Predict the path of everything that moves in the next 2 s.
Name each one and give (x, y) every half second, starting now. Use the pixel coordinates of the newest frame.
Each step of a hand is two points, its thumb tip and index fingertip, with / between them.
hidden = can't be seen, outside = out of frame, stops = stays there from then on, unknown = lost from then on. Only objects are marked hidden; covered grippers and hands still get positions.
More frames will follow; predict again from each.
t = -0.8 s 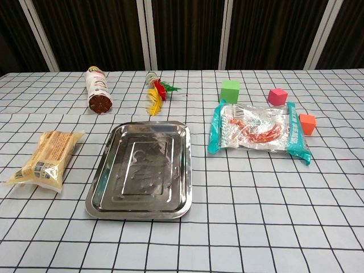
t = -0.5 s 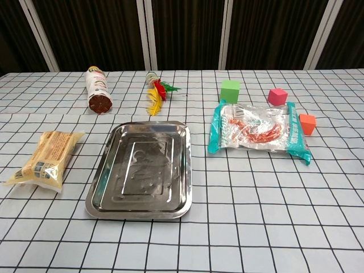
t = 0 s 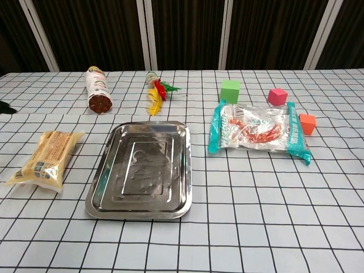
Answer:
yellow packaged bread: (48, 160) (49, 159) (54, 145) (109, 158) (126, 160)
five-fingered robot hand: (0, 168)/(16, 111) (27, 184)/(63, 131) (36, 161)/(65, 117) (89, 162)/(119, 109) (62, 162)/(95, 86)

